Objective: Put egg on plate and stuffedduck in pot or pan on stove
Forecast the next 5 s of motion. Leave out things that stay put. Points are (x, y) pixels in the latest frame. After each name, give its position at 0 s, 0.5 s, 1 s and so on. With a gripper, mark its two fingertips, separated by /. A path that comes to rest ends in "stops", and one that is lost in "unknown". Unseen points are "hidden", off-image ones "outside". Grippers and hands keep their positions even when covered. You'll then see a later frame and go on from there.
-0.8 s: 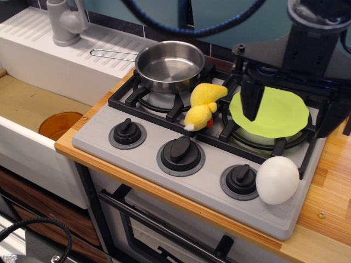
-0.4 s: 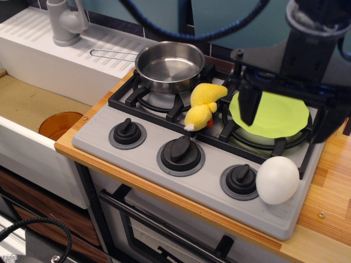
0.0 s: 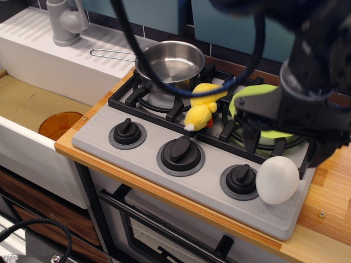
white egg: (278, 180) (278, 181) (279, 181) (285, 183) (293, 183) (297, 142) (286, 86) (271, 76) (267, 86) (269, 86) (254, 88)
black robot gripper: (250, 153)/(313, 167) (250, 166)/(312, 179) (250, 179)/(310, 192) (256, 188)/(312, 200) (264, 191)/(316, 204) (266, 150)/(319, 165) (256, 95)/(306, 109) (248, 81)/(294, 94) (247, 84)/(296, 97) (253, 92)/(303, 107) (233, 60)/(283, 74)

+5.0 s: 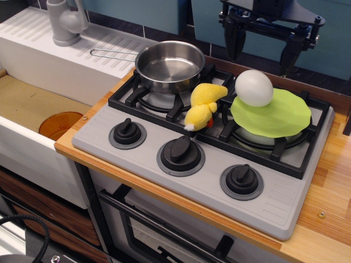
white egg: (254, 88) (267, 85) (261, 86) (262, 86) (267, 85) (273, 84) (261, 86) (270, 84) (262, 85) (264, 85) (267, 85)
yellow stuffed duck: (204, 106) (204, 106) (204, 106) (204, 106) (204, 106) (204, 106) (202, 84) (206, 31) (179, 28) (177, 40) (175, 51)
black robot gripper: (233, 60)/(283, 74) (231, 64)/(280, 80) (210, 78)/(257, 94) (197, 91)/(240, 106) (189, 104)/(228, 117) (181, 116)/(216, 128) (180, 101)/(209, 111) (183, 47)/(210, 56) (160, 43)/(184, 53) (168, 47)/(197, 59) (176, 52)/(211, 64)

